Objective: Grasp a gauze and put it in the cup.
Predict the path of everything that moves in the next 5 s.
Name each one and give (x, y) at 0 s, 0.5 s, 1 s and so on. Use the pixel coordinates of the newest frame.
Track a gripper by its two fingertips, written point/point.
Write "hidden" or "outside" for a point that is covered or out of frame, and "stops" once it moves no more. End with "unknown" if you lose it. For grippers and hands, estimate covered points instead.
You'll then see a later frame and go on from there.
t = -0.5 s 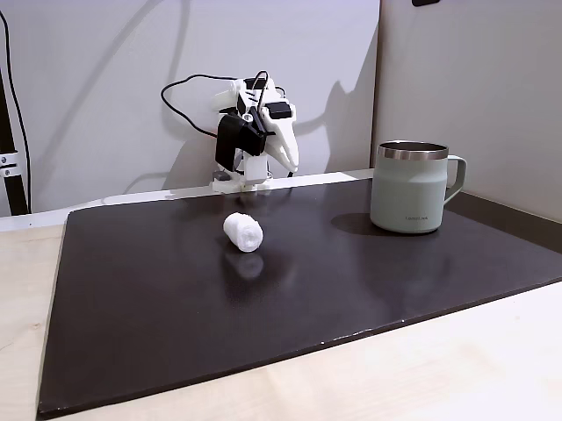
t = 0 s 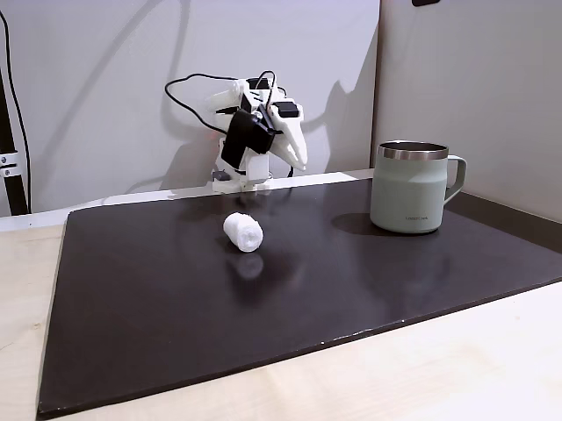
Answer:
white gauze roll: (243, 232) (243, 232) (243, 232) (243, 232) (243, 232) (243, 232) (242, 233) (243, 231) (251, 200) (288, 145) (352, 109)
white robot gripper: (304, 168)/(300, 169) (298, 157)/(294, 157) (292, 145)/(288, 145) (258, 134)/(271, 144) (224, 159)/(262, 171) (219, 205)/(260, 208) (217, 241)/(254, 236) (231, 243)/(249, 237) (241, 210)/(256, 205) (283, 154)/(292, 150) (352, 118)/(351, 116)

